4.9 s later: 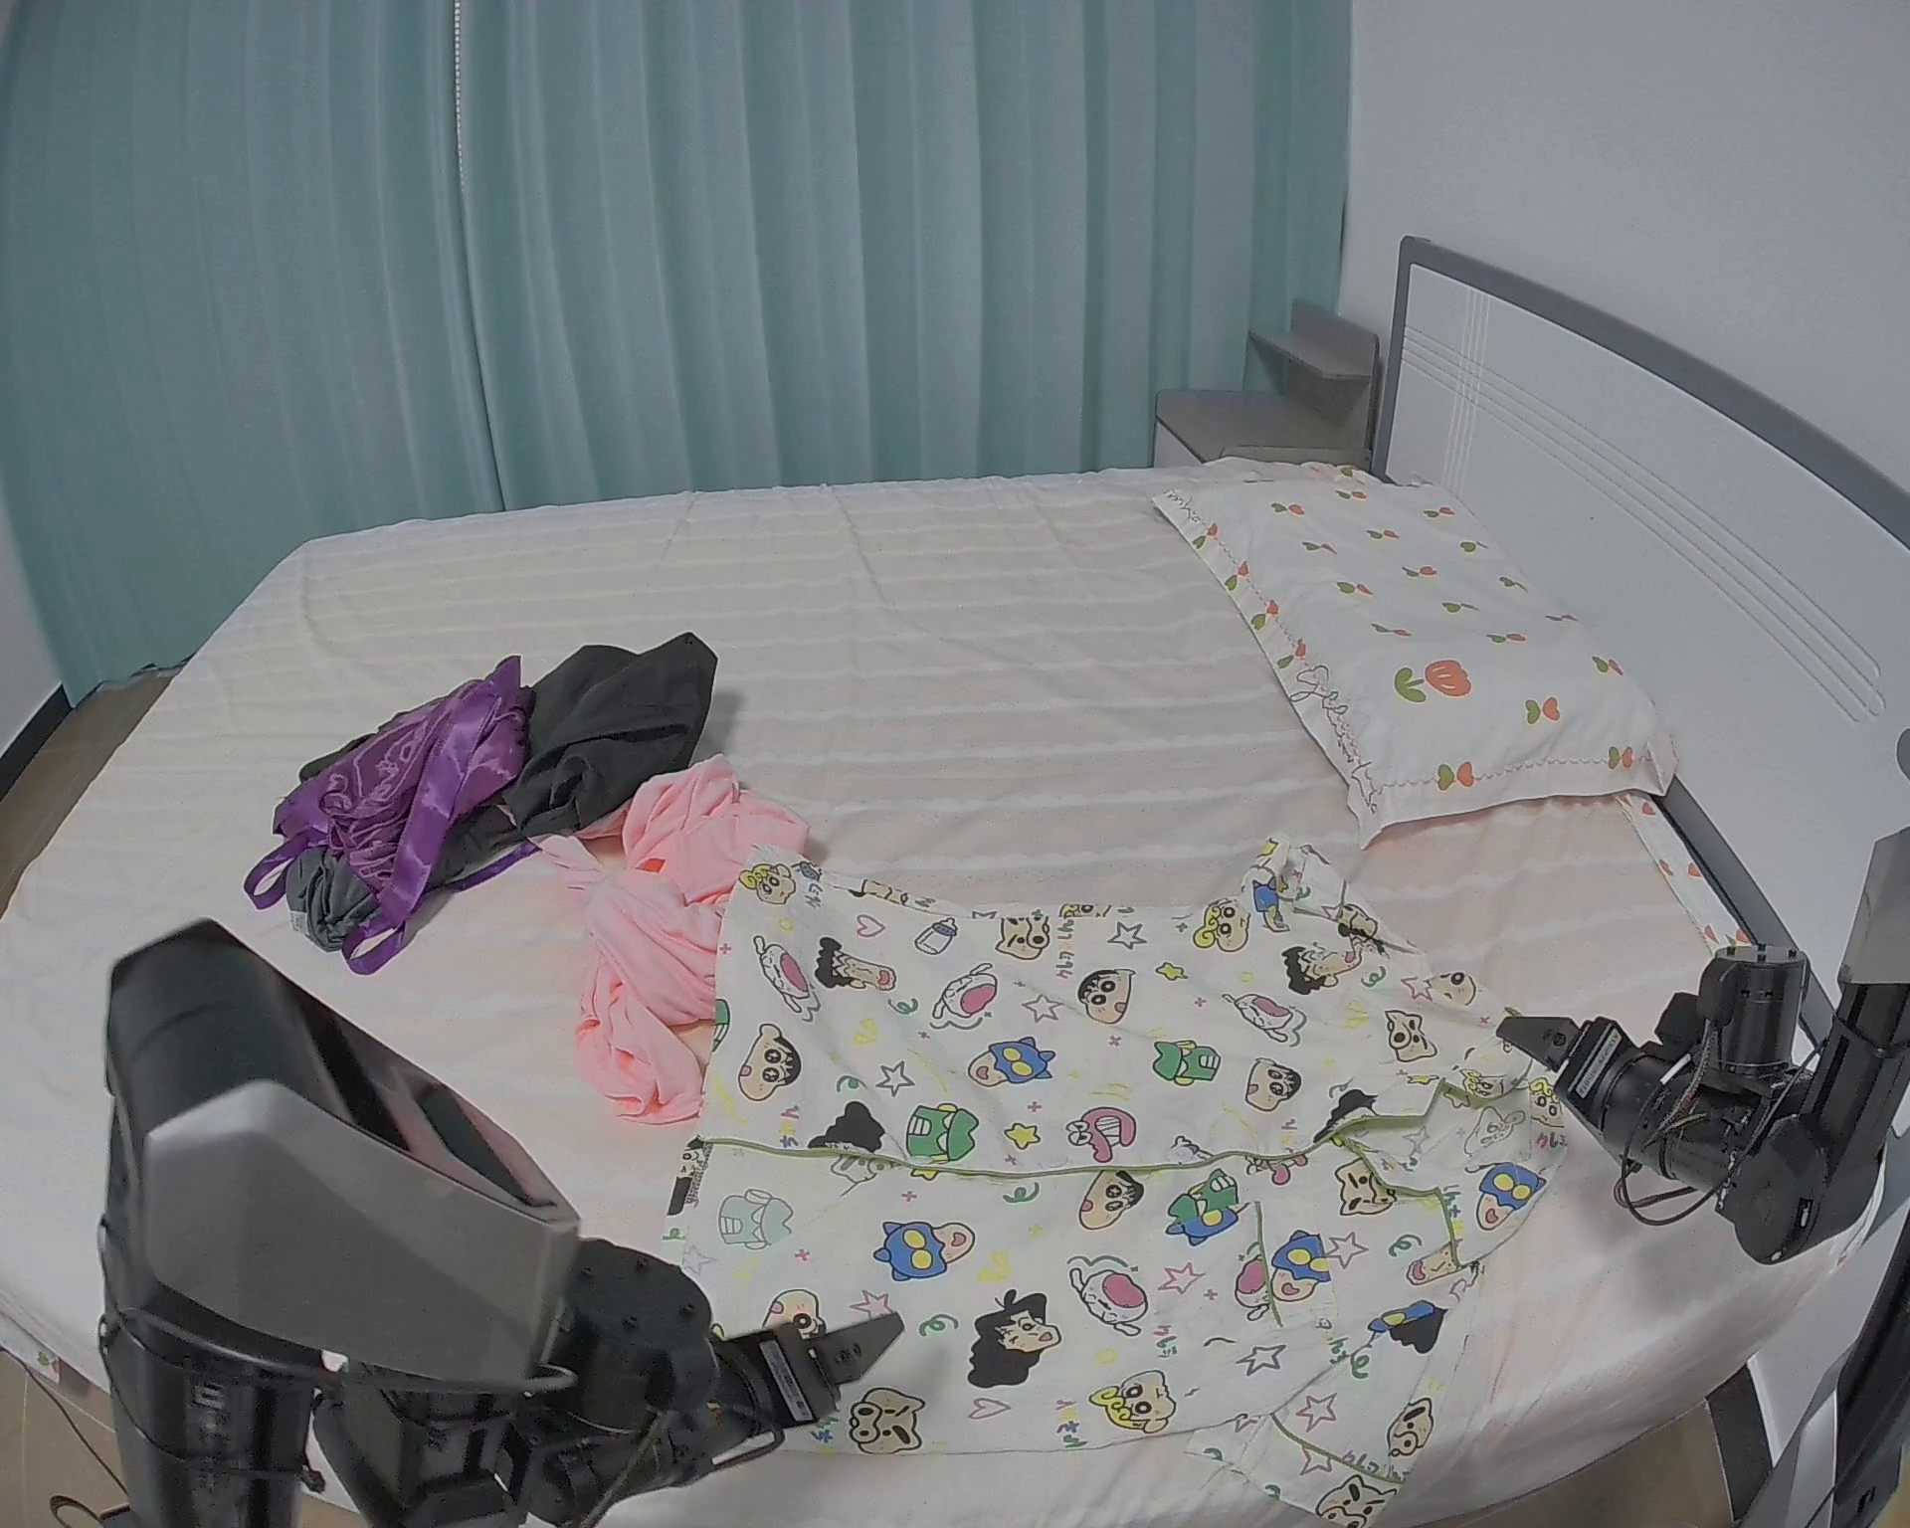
robot's left gripper: [749, 1336]/[876, 1296] [671, 1241]/[773, 1171] [692, 1267]/[799, 1208] [751, 1302]/[866, 1253] [807, 1370]/[937, 1341] [798, 1330]/[930, 1294] [832, 1387]/[962, 1355] [827, 1417]/[960, 1391] [791, 1356]/[909, 1300] [752, 1365]/[865, 1304] [760, 1415]/[883, 1367]

